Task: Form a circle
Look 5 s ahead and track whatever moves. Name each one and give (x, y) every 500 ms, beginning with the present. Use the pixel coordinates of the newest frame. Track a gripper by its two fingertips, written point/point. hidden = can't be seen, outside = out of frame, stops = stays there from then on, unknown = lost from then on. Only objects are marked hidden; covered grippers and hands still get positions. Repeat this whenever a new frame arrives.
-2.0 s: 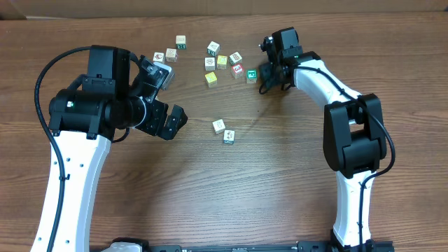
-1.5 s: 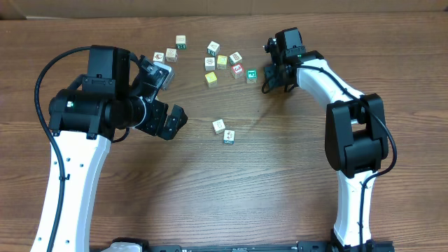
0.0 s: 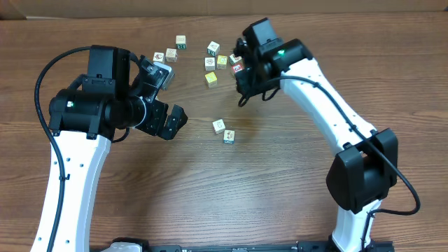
robot's right gripper: (239, 89)/(245, 86) (235, 112)/(240, 108) (231, 110)/(235, 106) (229, 114)/(233, 109) (227, 110)/(231, 105) (228, 112)/(232, 108) (231, 117)/(235, 112) (230, 116)/(234, 111) (230, 113)/(235, 109) stops

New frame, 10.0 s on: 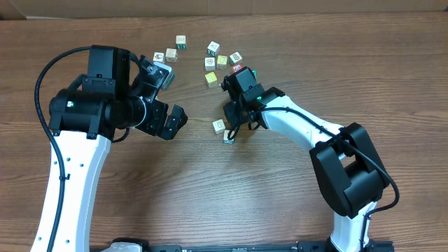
robot's right gripper: (231, 114)/(236, 112) (230, 114)/(235, 112) (229, 111)/(234, 109) (228, 112)/(233, 110) (228, 113)/(233, 111) (229, 115)/(234, 112) (228, 115)/(232, 112) (227, 116)/(231, 112) (227, 116)/(231, 113) (222, 117)/(234, 103) (230, 109)/(237, 103)

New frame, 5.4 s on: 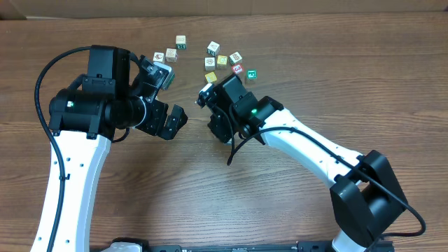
robot's right gripper: (215, 123)/(215, 123) (209, 127)/(209, 127) (206, 128)/(206, 128) (206, 129)/(206, 129) (208, 128)/(208, 128) (208, 125)/(208, 125) (209, 121)/(209, 121) (210, 121)/(210, 121) (210, 125)/(210, 125) (210, 120)/(210, 120) (226, 118)/(226, 118)

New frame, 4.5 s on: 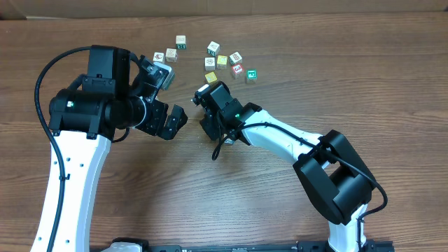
robot's right gripper: (210, 120)/(210, 120) (226, 118)/(226, 118) (238, 136)/(249, 132) (224, 142)/(240, 135) (222, 141)/(238, 134) (224, 139)/(237, 134) (227, 139)/(235, 136) (229, 139)/(237, 136) (231, 140)/(238, 136) (232, 141)/(239, 137) (235, 142)/(241, 139)

